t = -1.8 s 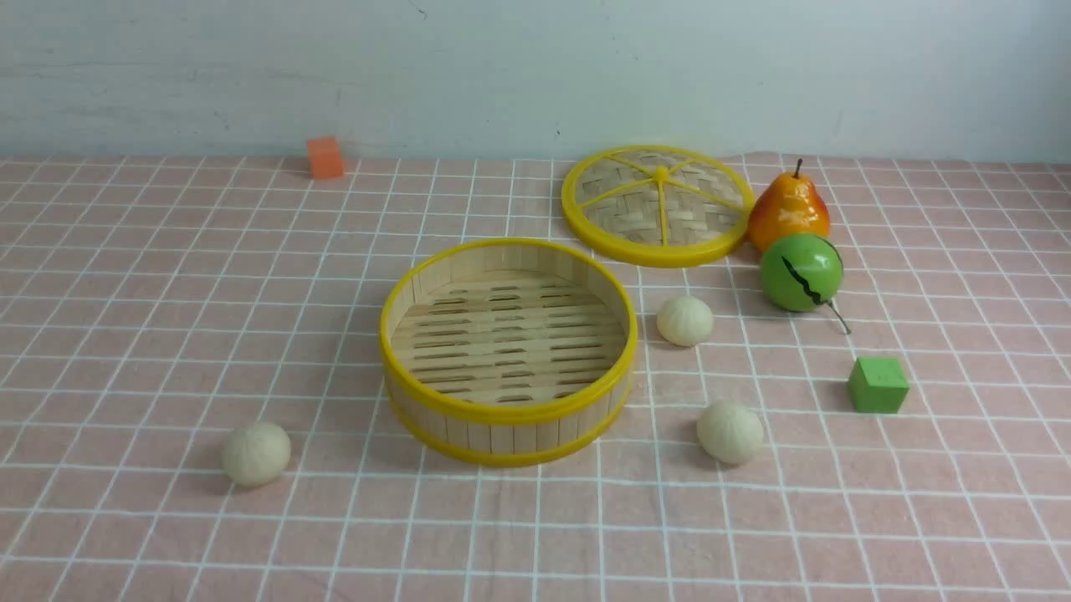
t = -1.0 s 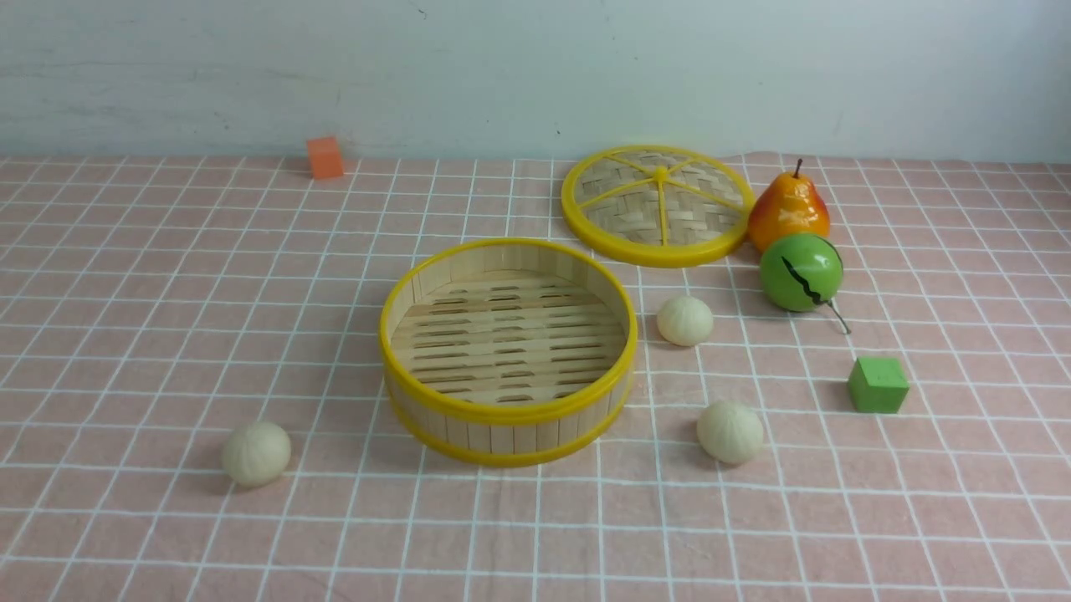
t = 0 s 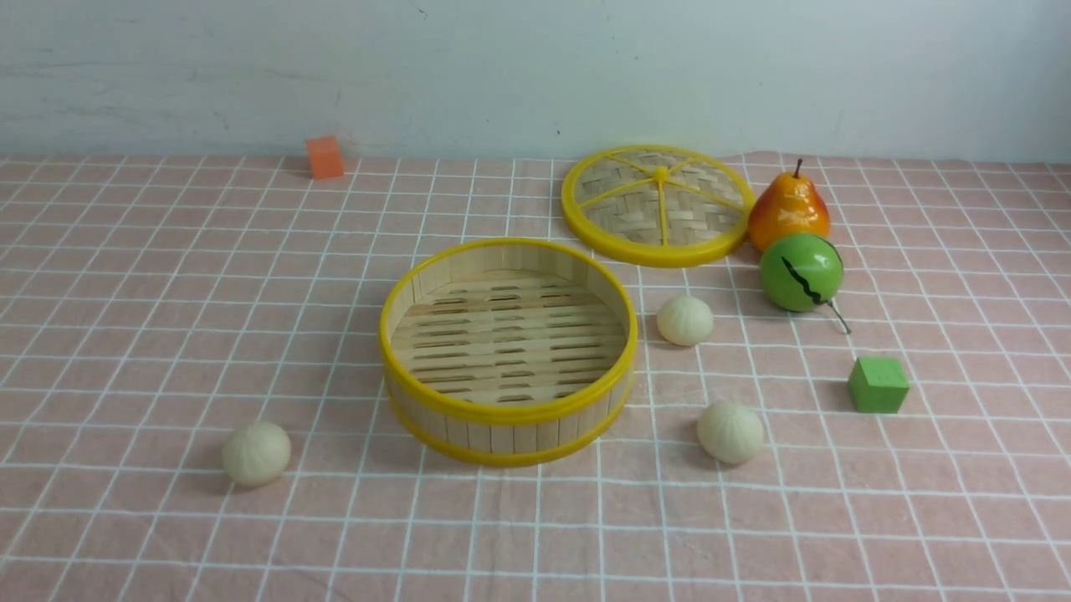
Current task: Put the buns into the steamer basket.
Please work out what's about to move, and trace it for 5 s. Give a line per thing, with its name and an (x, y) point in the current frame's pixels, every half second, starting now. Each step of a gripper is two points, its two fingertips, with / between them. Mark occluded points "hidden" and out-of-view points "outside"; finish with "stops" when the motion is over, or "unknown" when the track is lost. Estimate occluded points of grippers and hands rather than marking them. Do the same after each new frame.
white bun: (256, 453) (256, 453) (256, 453) (259, 449) (288, 420) (375, 365) (427, 331) stops
white bun: (730, 431) (730, 431) (730, 431) (730, 431) (730, 431) (730, 431) (730, 431) (731, 429) (615, 292) (545, 305) (514, 341)
robot's left gripper: outside outside (241, 325)/(243, 324) (230, 432)/(290, 428) (298, 384)/(299, 384) (422, 307)/(443, 311) (360, 243)/(424, 246) (155, 323)/(188, 327) (11, 508)/(45, 506) (61, 492)/(94, 491) (64, 484)/(98, 483)
robot's right gripper: outside outside (970, 510)/(972, 510) (925, 527)/(927, 526) (918, 513)/(920, 512) (907, 524)/(911, 522) (795, 433)/(834, 415) (707, 430)/(741, 414) (649, 263)/(653, 261) (501, 363)/(526, 327) (620, 202)/(683, 170)

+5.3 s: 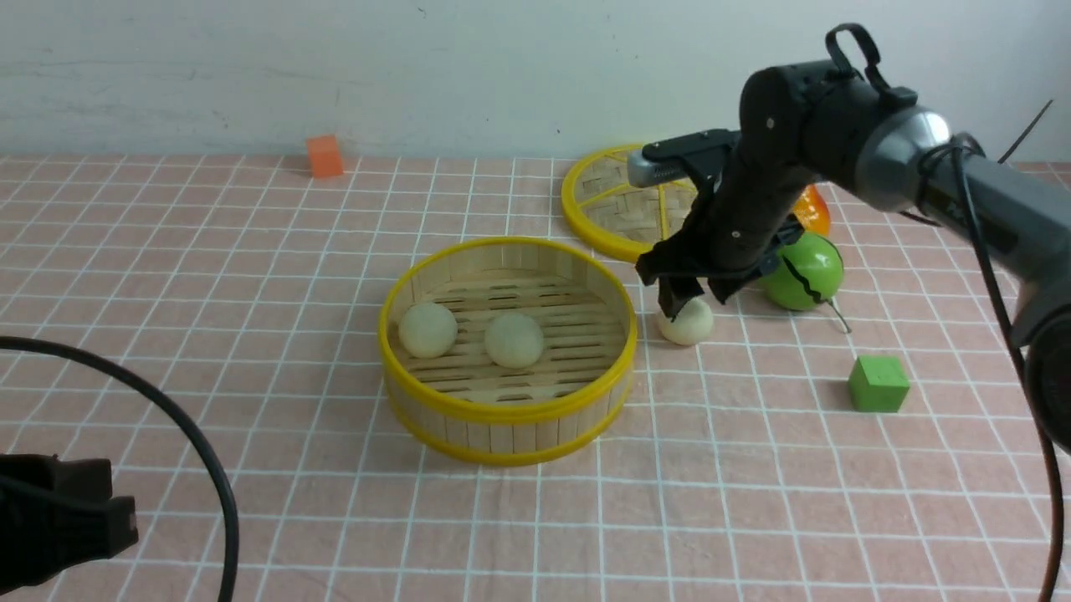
white bun: (514, 341) (514, 341) (514, 341) (512, 342) (509, 344) (509, 344) (509, 344) (509, 344) (509, 344) (512, 346) (485, 344)
white bun: (684, 319) (683, 299) (614, 307) (565, 318) (559, 323) stops
robot's left gripper: (64, 482)/(101, 480) (63, 480)/(101, 479) (80, 484)/(120, 482) (89, 489)/(131, 486) (89, 489)/(132, 486) (88, 489)/(134, 486) (87, 489)/(134, 486) (87, 489)/(134, 486) (103, 463)/(148, 460) (107, 375)/(107, 375) (104, 378)/(104, 378)
robot's right gripper: (665, 305)/(713, 292) (682, 305)/(688, 303) (548, 266)/(552, 263) (533, 299)/(572, 266) (729, 84)/(780, 53) (962, 413)/(962, 413) (849, 501)/(849, 501) (639, 282)/(639, 282) (536, 316)/(564, 300) (492, 349)/(521, 327) (487, 330)/(490, 328)

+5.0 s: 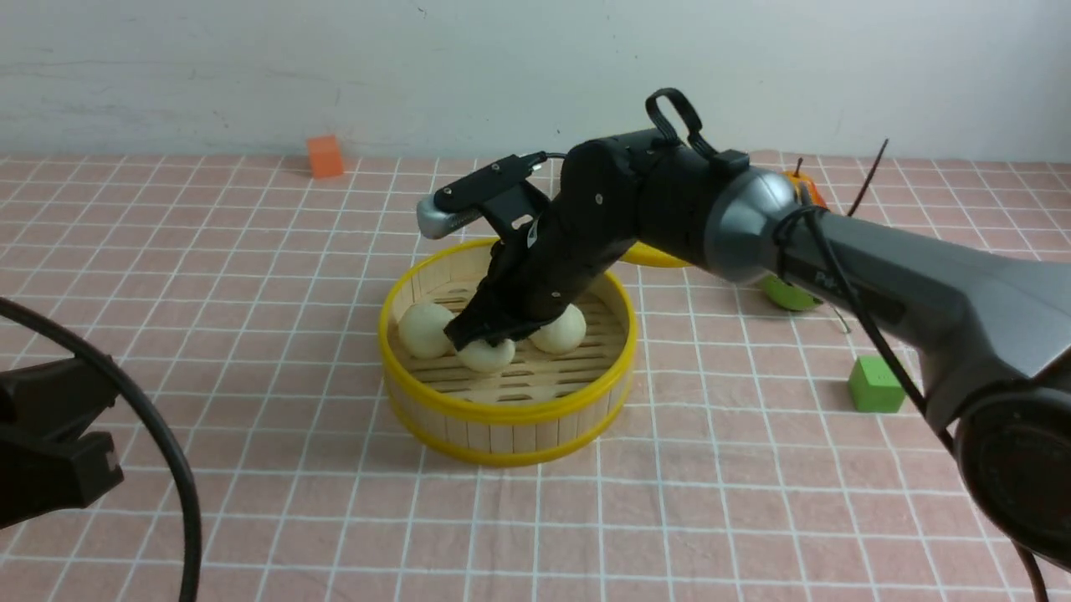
robot's left gripper: (104, 378)/(104, 378) (96, 375)/(96, 375) outside outside outside outside outside outside outside outside outside
robot's right gripper: (487, 330)/(490, 328) (462, 351)/(494, 333) (595, 113)/(628, 91) (784, 243)/(784, 243) outside outside outside stops

